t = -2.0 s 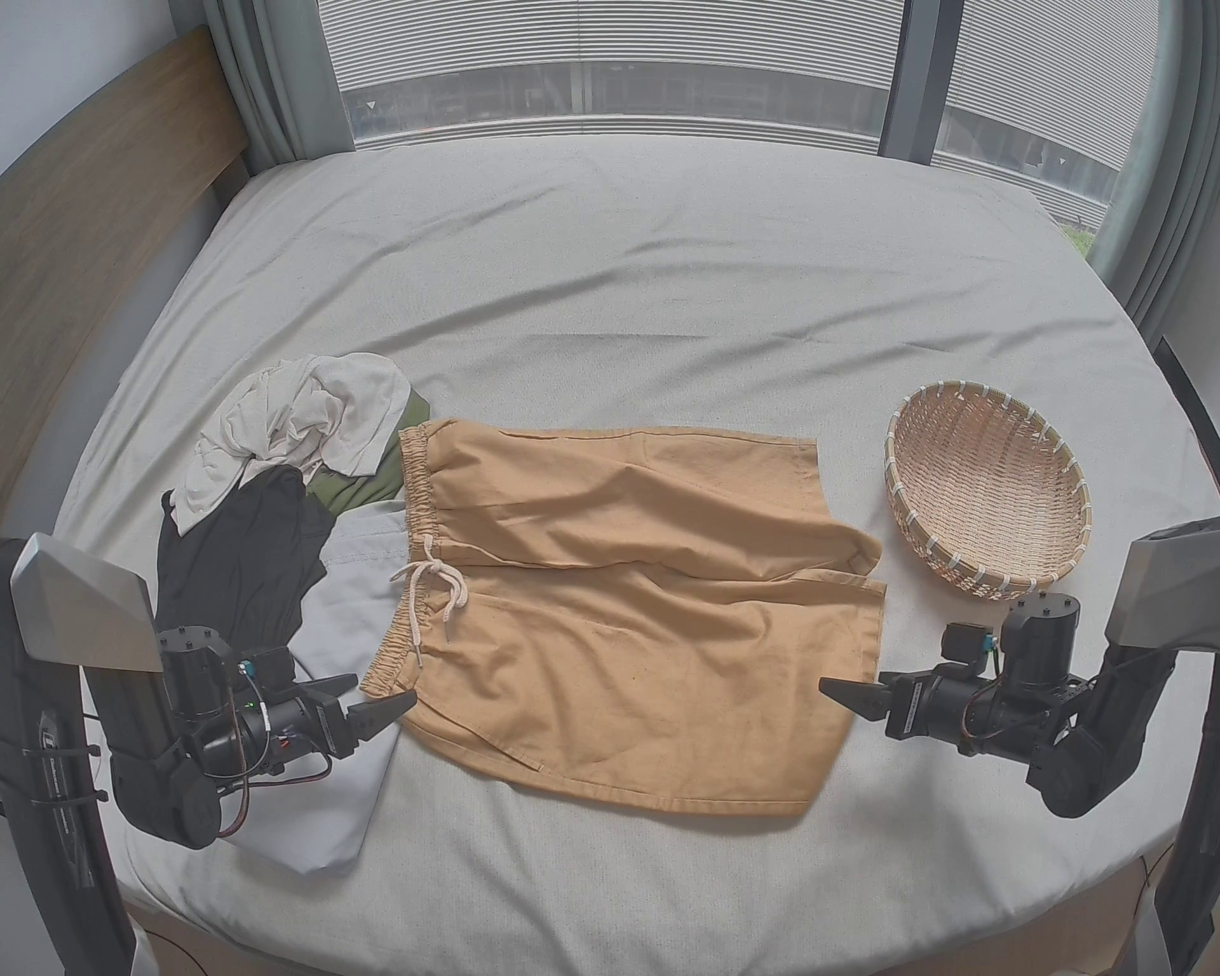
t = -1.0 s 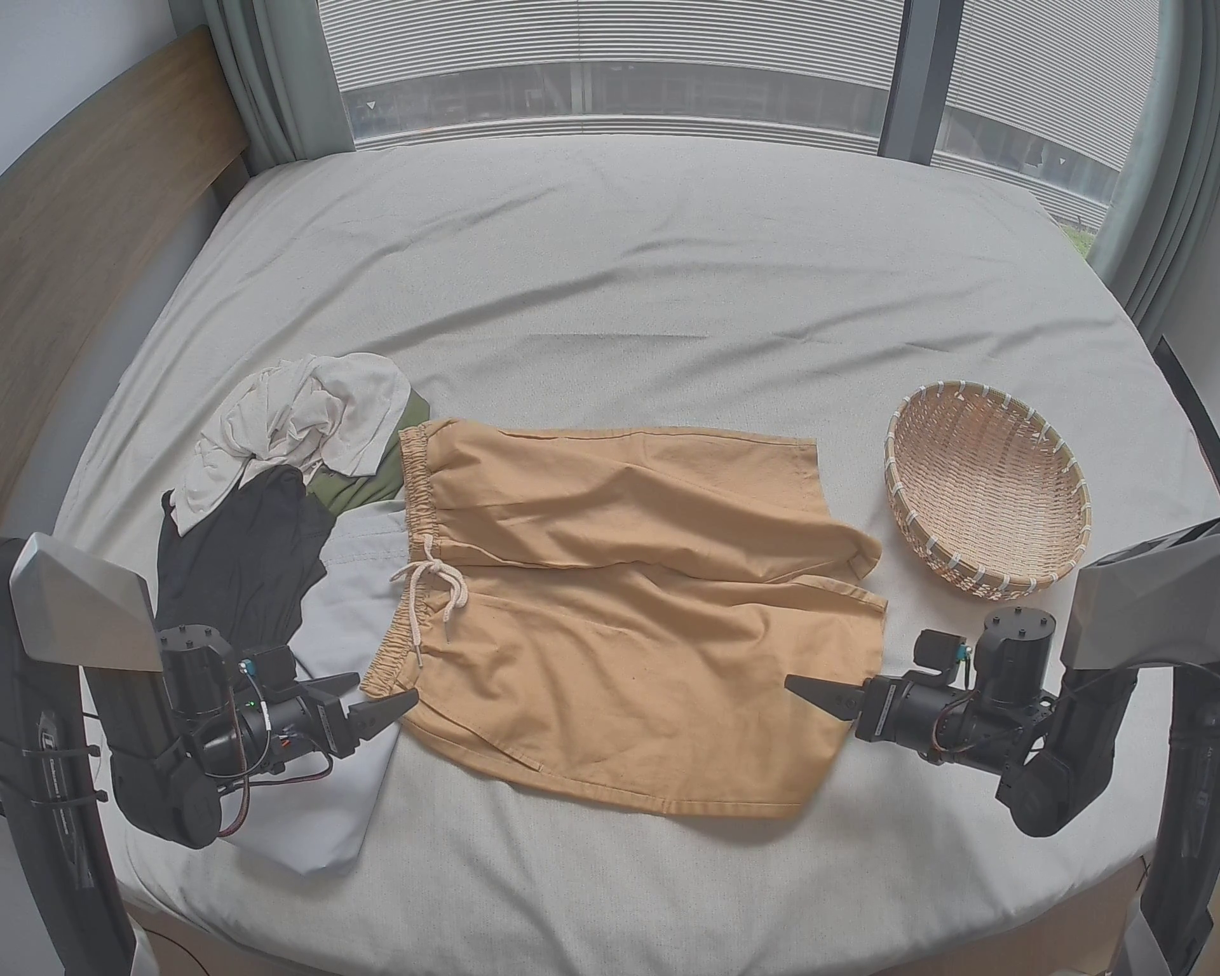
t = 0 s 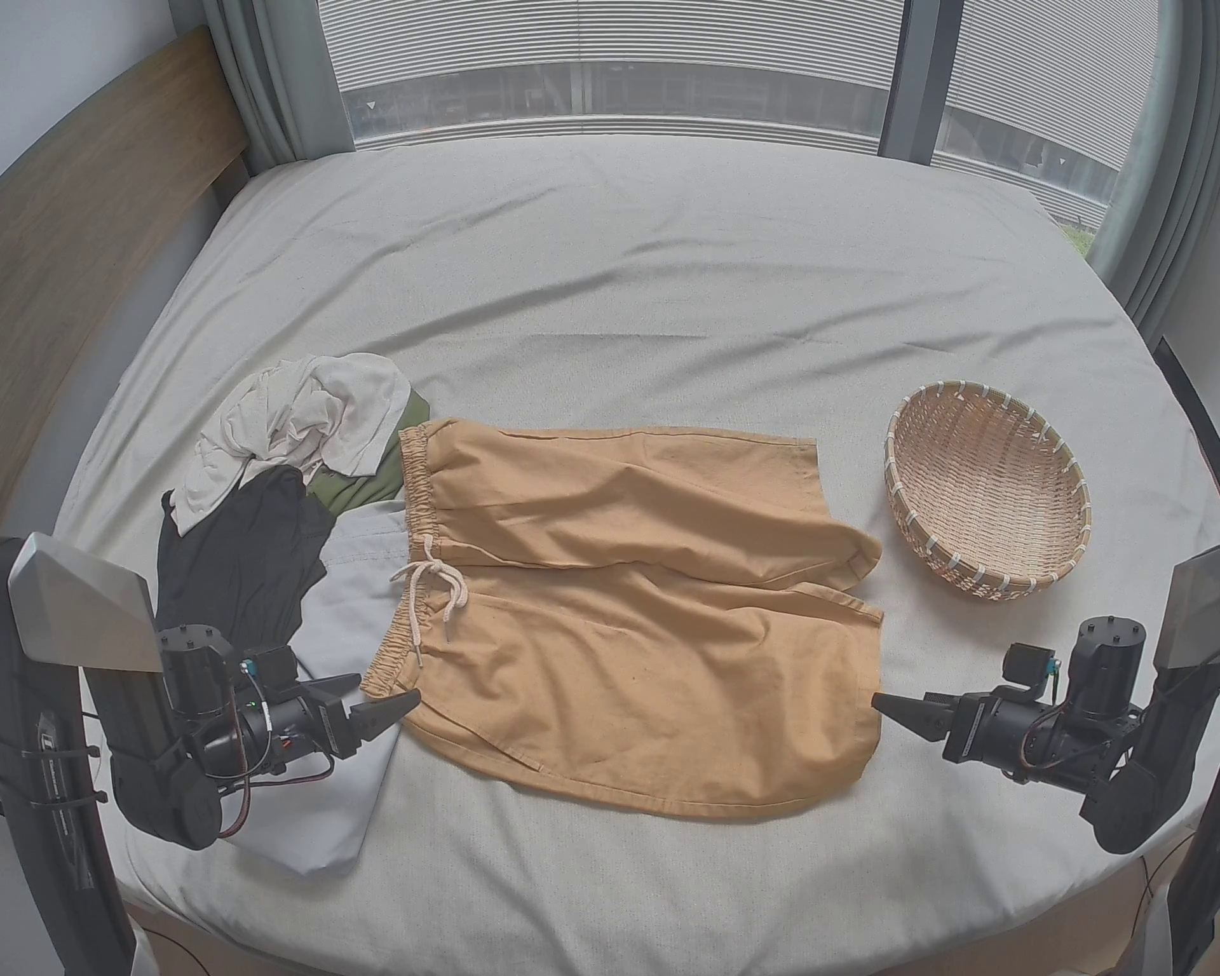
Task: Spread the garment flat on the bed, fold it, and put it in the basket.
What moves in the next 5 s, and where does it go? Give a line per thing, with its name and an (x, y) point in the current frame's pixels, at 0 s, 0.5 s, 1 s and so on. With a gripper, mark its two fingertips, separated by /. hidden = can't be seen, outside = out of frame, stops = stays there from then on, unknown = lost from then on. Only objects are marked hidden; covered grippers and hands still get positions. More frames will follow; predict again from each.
tan drawstring shorts: (631, 620) (631, 620) (631, 620) (631, 620) (631, 620) (631, 620) (634, 633) (630, 649) (628, 661) (624, 669) (621, 640)
robot's left gripper: (361, 679)/(417, 696) (371, 687)/(425, 696) (383, 682)/(417, 684) (393, 688)/(397, 688) (390, 684)/(394, 684) (387, 676)/(391, 676) (384, 695)/(388, 694) (360, 732)/(364, 732) (361, 762)/(365, 762) (362, 796)/(367, 797) (355, 753)/(359, 754)
robot's right gripper: (879, 695)/(929, 694) (869, 708)/(921, 705) (869, 710)/(921, 707) (843, 750)/(898, 741) (811, 769)/(865, 756) (835, 773)/(839, 772) (860, 803)/(863, 802) (854, 829)/(858, 828) (856, 841)/(860, 840) (854, 863)/(858, 862) (860, 760)/(863, 759)

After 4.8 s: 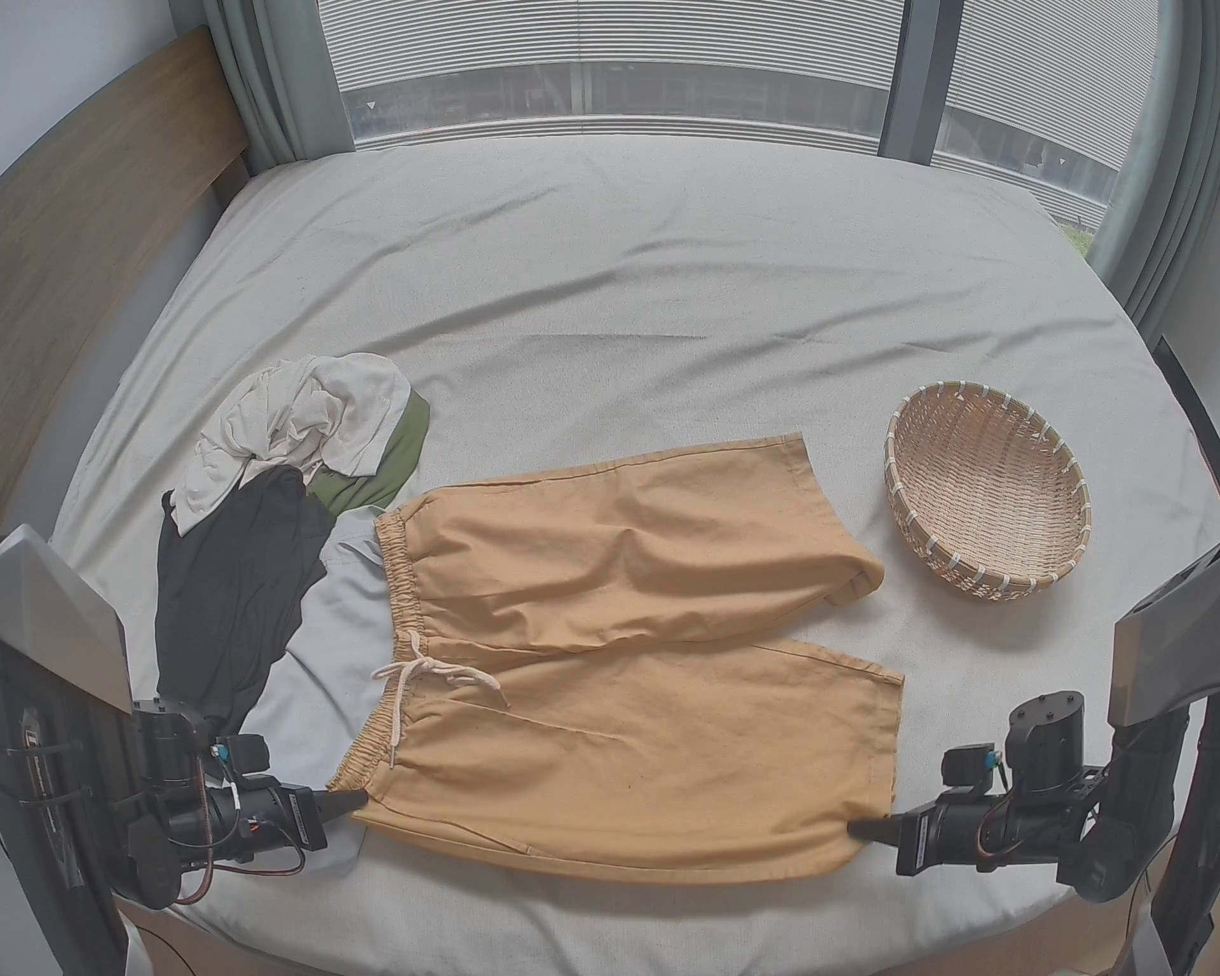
tan drawstring shorts: (621, 667) (621, 600) (621, 554) (624, 545) (626, 545) (627, 545) (621, 539) (621, 538) (621, 538) (627, 544) (653, 576)
robot's left gripper: (357, 792)/(362, 792) (356, 655)/(360, 654) (345, 556)/(349, 554) (343, 558)/(348, 556) (352, 569)/(356, 567) (356, 547)/(372, 533) (329, 548)/(378, 502) (361, 600)/(410, 564) (366, 619)/(416, 586) (364, 627)/(414, 593) (364, 637)/(414, 604)
robot's right gripper: (854, 812)/(857, 810) (869, 635)/(872, 635) (877, 509)/(879, 510) (873, 448)/(876, 450) (850, 455)/(853, 457) (827, 439)/(841, 446) (814, 436)/(864, 463) (836, 536)/(891, 563) (822, 562)/(877, 587) (810, 562)/(831, 573) (819, 611)/(823, 613)

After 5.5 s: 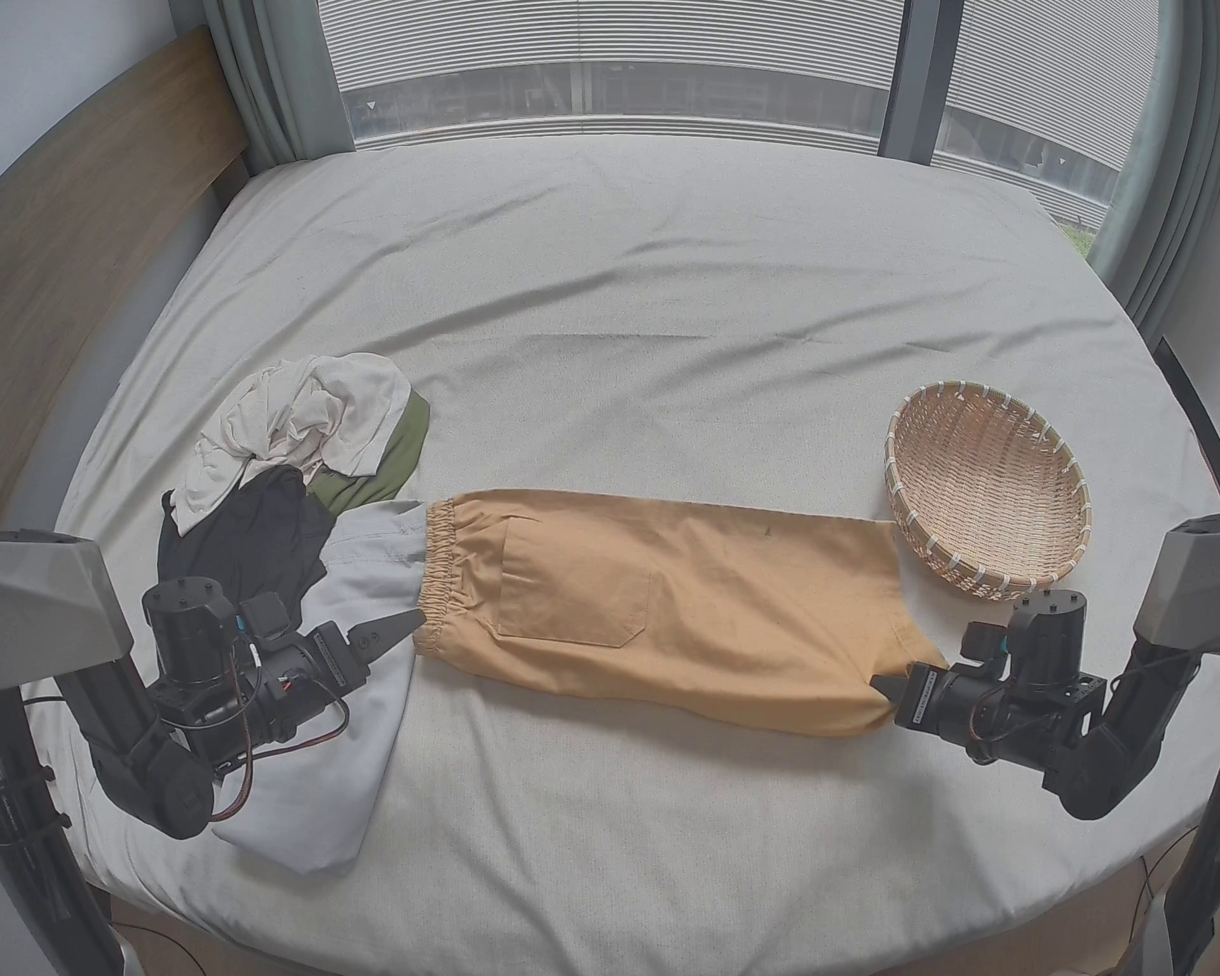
tan drawstring shorts: (679, 608) (688, 622) (691, 626) (692, 627) (680, 632) (658, 644) (649, 654) (640, 663) (660, 665) (676, 667) (685, 671)
robot's left gripper: (372, 651)/(423, 620) (391, 656)/(444, 631) (421, 632)/(474, 607) (453, 624)/(503, 598) (463, 615)/(471, 610) (359, 645)/(366, 640) (332, 645)/(339, 641) (468, 603)/(477, 602) (574, 609)/(585, 608) (680, 605)/(692, 605) (689, 626)/(750, 628)
robot's right gripper: (881, 678)/(886, 679) (869, 685)/(918, 695) (892, 661)/(953, 675) (911, 644)/(969, 660) (909, 640)/(967, 656) (903, 629)/(961, 646) (892, 632)/(951, 648) (881, 635)/(941, 650) (880, 630)/(938, 647) stops

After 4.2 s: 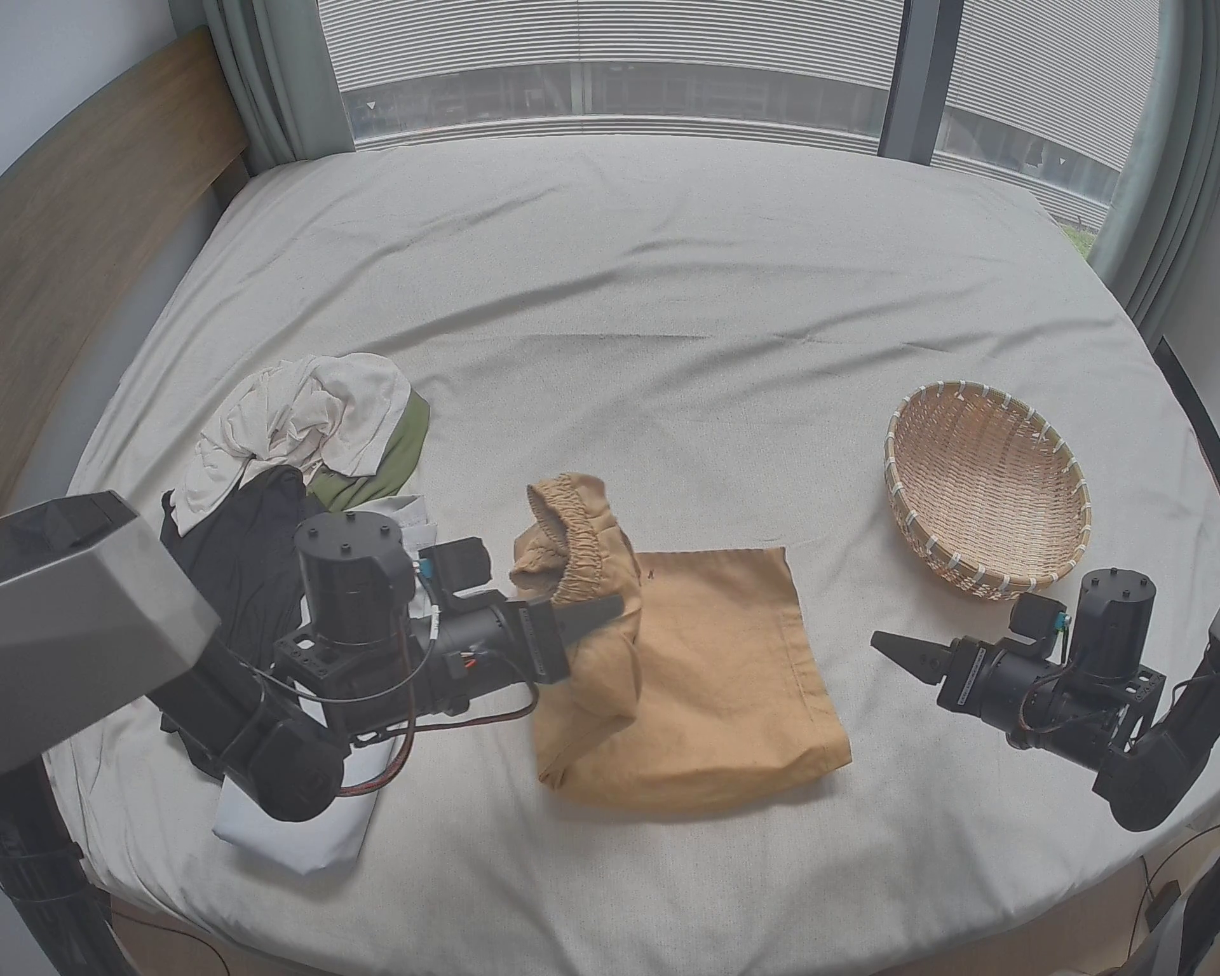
tan drawstring shorts: (671, 665) (680, 669) (689, 673) (694, 675) (694, 675) (694, 675) (693, 672) (692, 664) (691, 657) (699, 610) (738, 540)
robot's left gripper: (616, 600)/(627, 600) (698, 615)/(710, 615) (676, 623)/(762, 627) (623, 643)/(707, 647) (490, 644)/(568, 641) (422, 666)/(492, 662) (404, 690)/(470, 680) (398, 702)/(465, 692) stops
robot's right gripper: (879, 630)/(938, 647) (878, 629)/(936, 647) (875, 636)/(933, 653) (854, 664)/(911, 681) (816, 706)/(873, 721) (762, 710)/(822, 725) (761, 710)/(785, 715) (753, 681)/(757, 682) (756, 624)/(759, 625) (763, 530)/(767, 531) (805, 462)/(808, 464)

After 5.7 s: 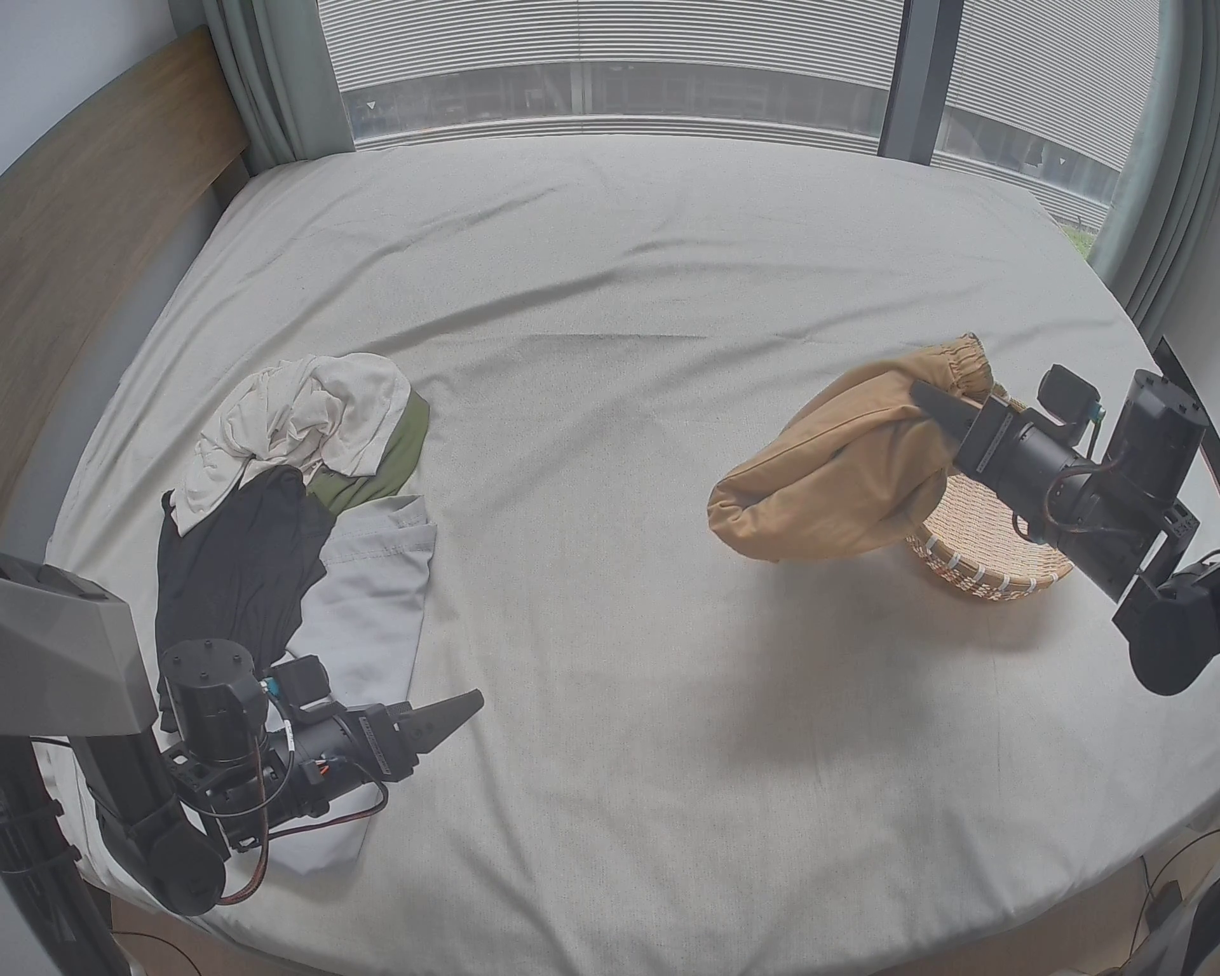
tan drawstring shorts: (852, 459) (929, 424) (987, 411) (975, 472) (974, 495) stops
robot's left gripper: (409, 704)/(478, 697) (411, 704)/(479, 697) (411, 706)/(480, 699) (411, 702)/(480, 695) (411, 686)/(480, 682) (330, 643)/(380, 661) (217, 714)/(267, 752) (145, 842)/(212, 908) (54, 807)/(130, 845) (57, 816)/(146, 870) (58, 816)/(145, 870)
robot's right gripper: (931, 374)/(934, 376) (1029, 318)/(1033, 320) (1048, 367)/(1053, 371) (1010, 428)/(1062, 459) (992, 467)/(1047, 491) (1029, 631)/(1074, 618) (1125, 775)/(1166, 741) (1150, 809)/(1212, 759) (1160, 805)/outside (1153, 814)/(1212, 767) (1150, 816)/(1213, 769)

